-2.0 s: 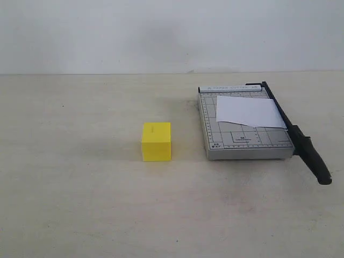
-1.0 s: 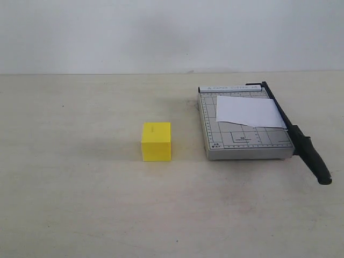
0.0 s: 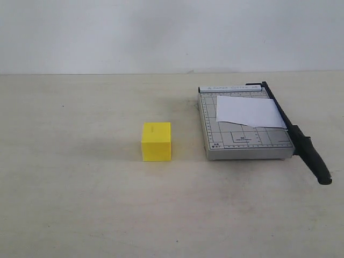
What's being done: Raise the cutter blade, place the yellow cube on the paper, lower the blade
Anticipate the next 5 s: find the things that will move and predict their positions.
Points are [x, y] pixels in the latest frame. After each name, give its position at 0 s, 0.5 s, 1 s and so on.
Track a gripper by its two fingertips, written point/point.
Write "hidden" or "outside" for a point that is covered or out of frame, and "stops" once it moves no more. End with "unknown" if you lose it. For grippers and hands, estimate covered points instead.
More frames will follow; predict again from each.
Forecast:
black cutter blade with handle: [298, 137] [298, 137] [298, 137] [298, 137] [298, 137] [298, 137] [298, 137] [298, 137] [300, 133] [302, 128] [302, 127]
right gripper: outside outside outside outside outside [295, 131]/[309, 155] [294, 139]/[311, 167] [293, 144]/[313, 175] [296, 136]/[315, 167] [300, 127]/[318, 156] [299, 110]/[306, 132]

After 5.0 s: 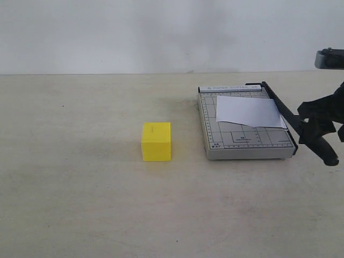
black cutter blade with handle: [302, 127] [302, 127] [302, 127] [302, 127] [302, 127] [302, 127] [303, 125] [304, 120] [305, 113] [305, 105] [306, 97]
right gripper: [299, 110]/[306, 132] [317, 77]/[320, 92] [328, 132]/[343, 146] [308, 144]/[322, 157] [297, 152]/[307, 163] [297, 153]/[303, 159] [298, 152]/[302, 155] [300, 146]/[304, 149] [302, 136]/[305, 139] [304, 122]/[307, 126] [306, 109]/[308, 112]

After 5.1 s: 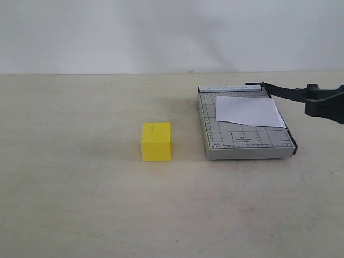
white paper sheet: [249, 112] [249, 112] [249, 112] [249, 112] [249, 112] [249, 112] [249, 112] [249, 112] [252, 112] [266, 113] [265, 113]
left gripper: outside outside outside outside outside outside [162, 85]/[155, 62] [255, 117]/[253, 113] [270, 131]/[267, 128] [283, 135]/[280, 131] [285, 132]/[282, 128]

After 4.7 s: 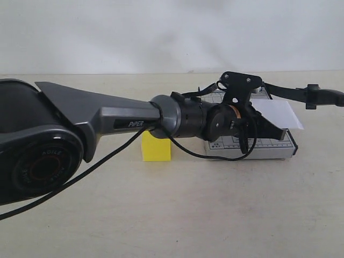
left gripper: [283, 135]/[281, 131] [286, 130]/[283, 126] [295, 95]/[292, 91] [192, 119]/[176, 92] [46, 114]/[34, 86] outside [88, 109]/[60, 99] [120, 110]/[99, 101] [164, 116]/[153, 101] [172, 126]/[167, 111] [174, 136]/[172, 121]

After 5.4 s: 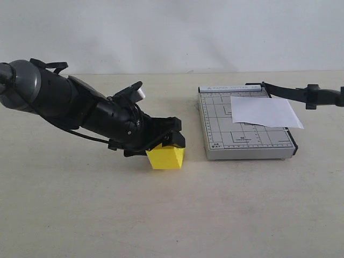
yellow cube: [166, 149] [180, 74] [249, 79] [252, 86] [245, 92] [243, 98] [242, 96] [243, 98] [249, 96] [255, 97] [257, 104]
left gripper: [183, 142]/[179, 124] [194, 64]/[188, 45] [267, 75]/[258, 64] [268, 95]/[262, 79] [260, 103]/[255, 87] [257, 109]/[252, 93] [256, 108]/[254, 92] [257, 109]/[255, 93] [260, 109]/[255, 93] [266, 109]/[260, 93] [269, 115]/[265, 99]
right gripper: outside [341, 90]/[343, 95] [339, 87]/[342, 92] [338, 83]/[340, 88] [335, 76]/[337, 80] [332, 71]/[335, 76] stops

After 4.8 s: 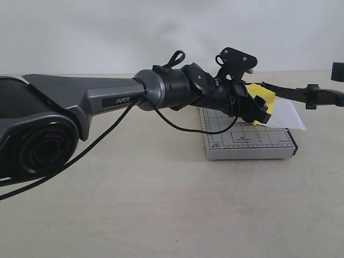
left gripper: [268, 119]/[263, 102] [270, 109]/[268, 94] [247, 99]/[241, 89] outside outside outside outside outside outside outside outside
right gripper: [332, 70]/[335, 75] [332, 70]/[335, 75] [332, 71]/[335, 76] [334, 75]/[337, 80] [336, 79]/[339, 83] [339, 84]/[341, 89] [339, 87]/[342, 91] outside outside outside [302, 72]/[304, 76]

